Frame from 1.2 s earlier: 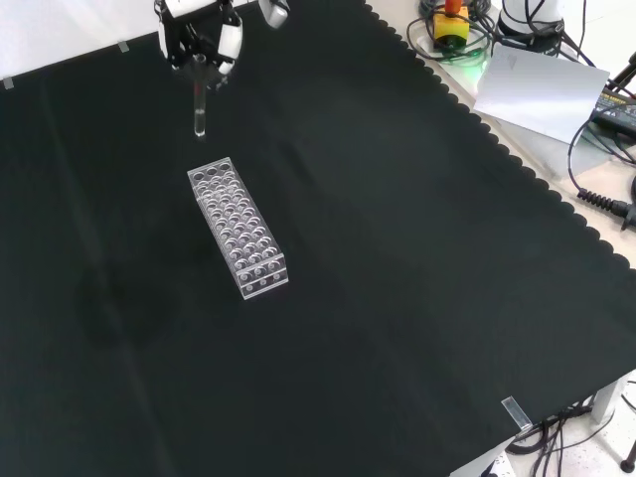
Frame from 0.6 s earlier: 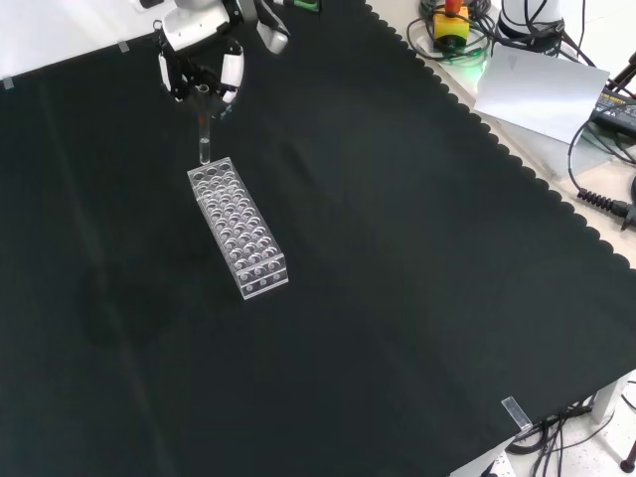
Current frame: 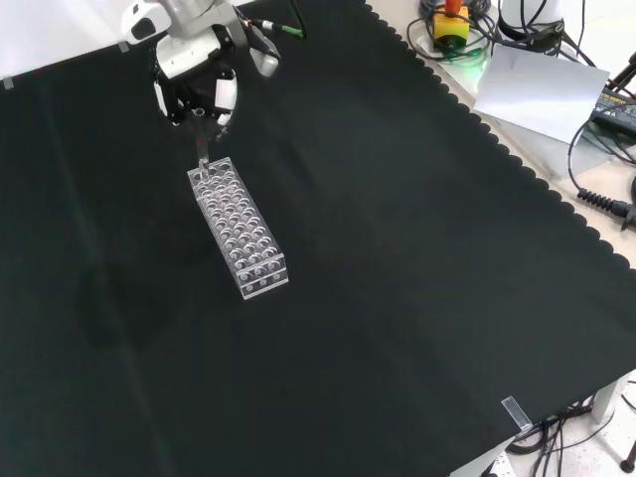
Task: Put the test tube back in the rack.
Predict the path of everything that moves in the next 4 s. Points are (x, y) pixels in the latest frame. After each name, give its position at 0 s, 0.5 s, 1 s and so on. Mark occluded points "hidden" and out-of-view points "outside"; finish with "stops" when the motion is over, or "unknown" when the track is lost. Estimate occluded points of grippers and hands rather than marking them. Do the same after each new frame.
clear glass test tube: (202, 146) (202, 160) (204, 163) (206, 167) (204, 172) (204, 178) (209, 183) (217, 186) (212, 190)
robot's hand: (198, 132) (197, 148) (197, 150) (203, 156) (202, 161) (199, 169) (207, 177) (217, 184) (216, 181)

